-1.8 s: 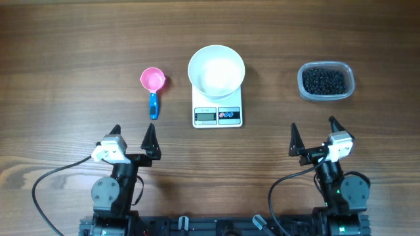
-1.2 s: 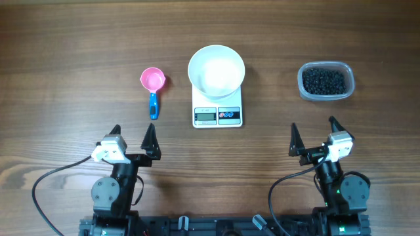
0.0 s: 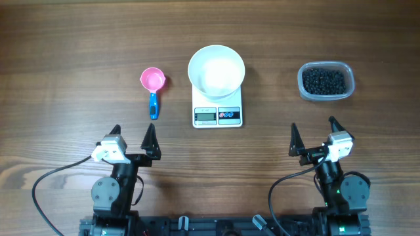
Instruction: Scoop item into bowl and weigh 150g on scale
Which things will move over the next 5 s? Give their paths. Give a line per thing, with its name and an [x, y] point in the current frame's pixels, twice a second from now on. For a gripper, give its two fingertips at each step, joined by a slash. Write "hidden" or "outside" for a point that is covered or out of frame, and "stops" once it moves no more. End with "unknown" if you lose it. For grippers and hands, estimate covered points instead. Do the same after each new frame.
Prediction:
robot's left gripper: [119, 126]/[151, 126] [119, 126]/[151, 126] [119, 126]/[151, 126] [119, 126]/[151, 126] [119, 126]/[151, 126] [119, 126]/[151, 126] [118, 126]/[150, 125] [98, 121]/[134, 118] [83, 111]/[126, 100] [115, 91]/[150, 81] [122, 89]/[153, 78]

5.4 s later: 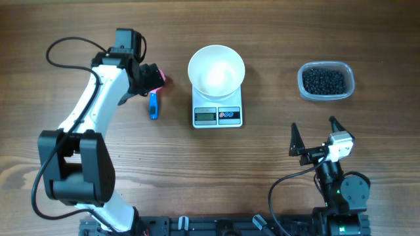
robot's left gripper: [127, 95]/[155, 82] [130, 96]/[157, 84] [130, 97]/[157, 85] [133, 101]/[159, 89] [133, 101]/[160, 89] [136, 103]/[158, 93] [146, 98]/[157, 93] [151, 98]/[166, 92] [154, 93]/[162, 89] [155, 92]/[161, 90] [153, 83]/[159, 80]

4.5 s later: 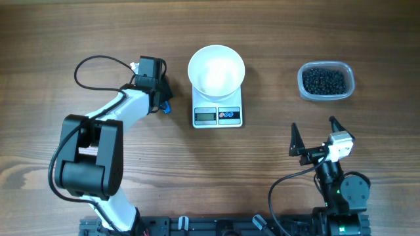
robot's left gripper: [155, 92]/[161, 90] [152, 82]/[159, 79] [150, 79]/[156, 76] [145, 94]/[164, 85] [144, 96]/[166, 86] [144, 97]/[166, 86] [143, 97]/[166, 86] [143, 98]/[166, 87] [147, 102]/[166, 93] [144, 104]/[164, 94] [149, 101]/[170, 90]

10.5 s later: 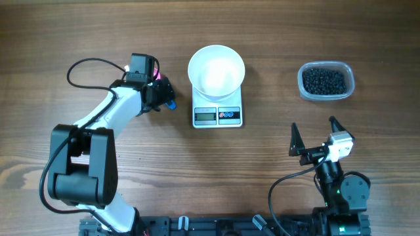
robot's left gripper: [144, 103]/[168, 92] [143, 103]/[168, 92] [143, 102]/[168, 90] [143, 102]/[168, 90] [143, 102]/[169, 90] [143, 101]/[169, 89] [143, 100]/[169, 88] [143, 98]/[169, 86] [145, 98]/[167, 88] [148, 97]/[165, 89] [149, 96]/[160, 90]

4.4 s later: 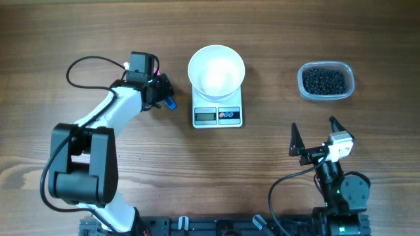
robot's left gripper: [146, 97]/[166, 87] [150, 97]/[161, 91] [151, 94]/[157, 91] [151, 94]/[157, 92] [151, 94]/[157, 91] [148, 94]/[160, 88] [151, 92]/[155, 91] [147, 63]/[150, 61] [156, 88]/[172, 79] [154, 91]/[163, 86] [155, 88]/[159, 86]

